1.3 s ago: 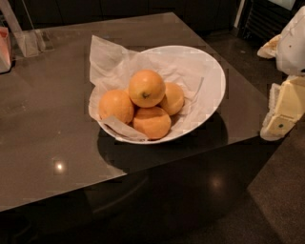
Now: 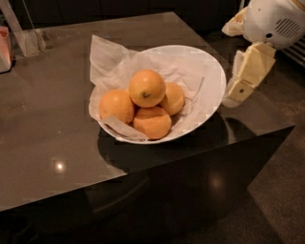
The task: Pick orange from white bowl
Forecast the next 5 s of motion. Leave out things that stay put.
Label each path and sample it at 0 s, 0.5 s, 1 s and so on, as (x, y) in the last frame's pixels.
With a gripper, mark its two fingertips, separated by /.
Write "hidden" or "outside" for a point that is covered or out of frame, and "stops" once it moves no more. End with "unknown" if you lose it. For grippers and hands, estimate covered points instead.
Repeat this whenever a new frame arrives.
orange: (147, 88) (147, 88) (147, 88) (147, 88) (147, 88) (147, 88) (147, 88) (146, 87) (145, 87) (151, 85) (162, 85)
robot gripper: (229, 103)/(224, 30) (210, 93)/(206, 25) (192, 92)/(188, 29) (173, 98)/(168, 39) (161, 103)/(155, 51) (153, 108)/(149, 62) (149, 107)/(148, 67) (147, 105)/(146, 70) (146, 105)/(146, 71) (151, 105)/(150, 67) (161, 110)/(161, 65)

